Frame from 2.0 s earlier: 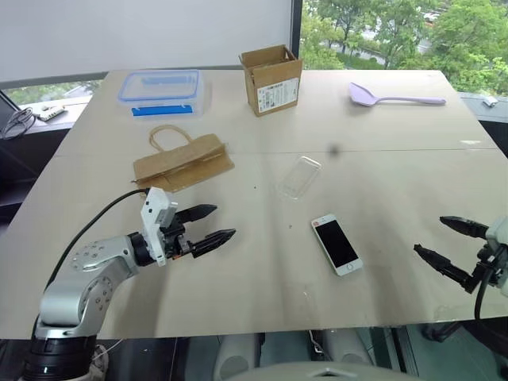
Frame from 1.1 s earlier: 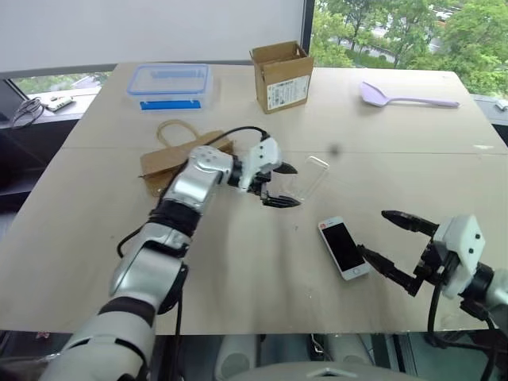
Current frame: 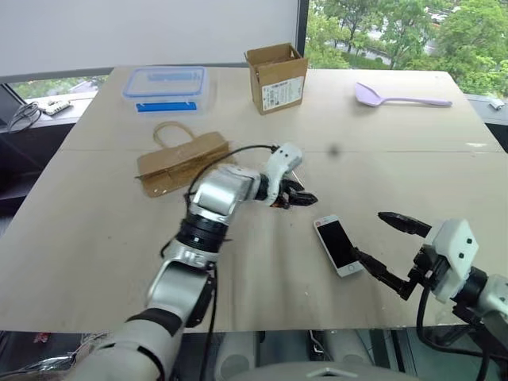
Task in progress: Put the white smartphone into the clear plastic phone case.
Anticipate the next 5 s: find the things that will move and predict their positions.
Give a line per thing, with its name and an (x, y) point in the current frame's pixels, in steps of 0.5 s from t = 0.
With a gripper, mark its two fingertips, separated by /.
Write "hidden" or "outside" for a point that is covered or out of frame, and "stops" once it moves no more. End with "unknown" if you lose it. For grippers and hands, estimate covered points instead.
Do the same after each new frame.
white smartphone: (340, 245) (340, 245) (340, 245) (340, 245) (340, 245) (338, 242) (339, 237) (298, 196) (269, 211) (268, 204) (267, 206)
clear plastic phone case: (291, 184) (281, 183) (274, 187) (266, 194) (265, 204) (260, 208) stops
left gripper: (305, 189)/(318, 200) (294, 183)/(300, 194) (284, 191)/(287, 198) (276, 199)/(279, 206) (283, 195)/(290, 219) (251, 216)/(253, 251) (239, 218)/(245, 252) (225, 227)/(237, 259) (213, 232)/(229, 261) (213, 227)/(230, 256) (212, 229)/(229, 257)
right gripper: (378, 214)/(352, 248) (384, 221)/(355, 254) (391, 227)/(359, 259) (375, 226)/(347, 260) (362, 234)/(334, 256) (354, 235)/(328, 253) (352, 229)/(335, 252) (306, 183)/(304, 212) (274, 195)/(278, 223) (272, 188)/(275, 215) (271, 187)/(276, 216)

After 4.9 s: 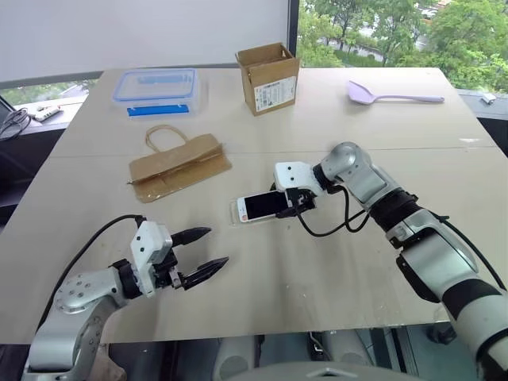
left gripper: (212, 229)/(229, 258) (210, 226)/(227, 254) (208, 229)/(216, 241) (207, 230)/(209, 233) (209, 231)/(210, 233) (210, 231)/(211, 233) (208, 218)/(211, 220) (216, 212)/(218, 214) (227, 215)/(229, 218) (228, 222)/(229, 225) (231, 221)/(232, 224)
right gripper: (271, 188)/(275, 216) (272, 184)/(279, 216) (255, 189)/(259, 204) (242, 191)/(244, 195) (243, 204)/(244, 208) (244, 214)/(245, 218) (269, 188)/(269, 192) (303, 184)/(303, 187) (287, 201)/(287, 204) (307, 195)/(307, 198) (302, 200)/(302, 204)

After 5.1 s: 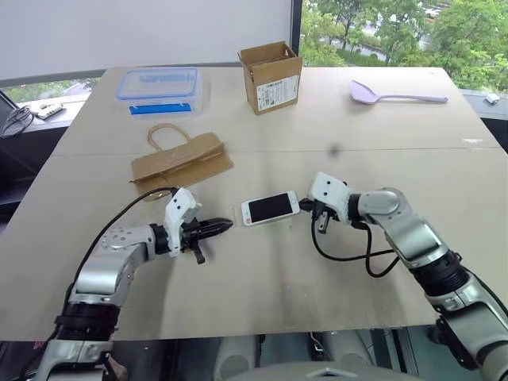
white smartphone: (269, 208) (259, 210) (270, 211) (285, 214) (293, 218) (293, 221) (293, 222) (290, 222) (288, 229) stops
clear plastic phone case: (262, 212) (259, 212) (270, 213) (285, 216) (293, 220) (292, 222) (292, 223) (290, 223) (288, 229) stops
left gripper: (232, 221)/(233, 224) (229, 221)/(231, 224) (240, 221)/(242, 224) (254, 222)/(256, 225) (266, 215)/(268, 218) (274, 209)/(275, 212) (263, 198)/(264, 201) (262, 206)/(264, 209) (266, 207)/(268, 210) (276, 217)/(278, 221) (275, 219)/(276, 223)
right gripper: (299, 202)/(299, 206) (287, 206)/(287, 209) (298, 206)/(298, 209) (314, 210)/(314, 213) (322, 218)/(322, 221) (320, 219)/(320, 222) (326, 217)/(326, 221) (318, 214)/(318, 217) (310, 216)/(310, 220) (309, 220)/(309, 224) (300, 230)/(300, 234)

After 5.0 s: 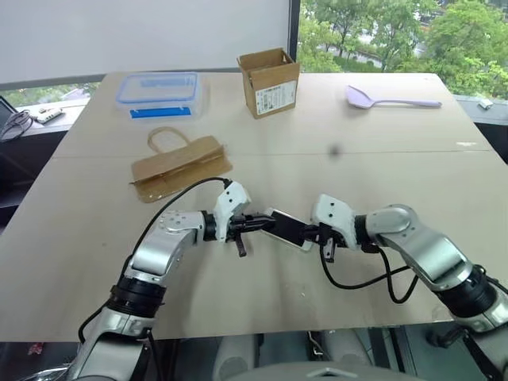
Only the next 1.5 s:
white smartphone: (288, 229) (289, 235) (293, 240) (297, 244)
clear plastic phone case: (288, 229) (289, 236) (293, 241) (297, 245)
left gripper: (275, 219)/(276, 223) (277, 224)/(278, 228) (271, 212)/(277, 220) (260, 192)/(273, 206)
right gripper: (300, 230)/(300, 234) (294, 238)/(295, 242) (314, 233)/(309, 243) (341, 222)/(326, 243)

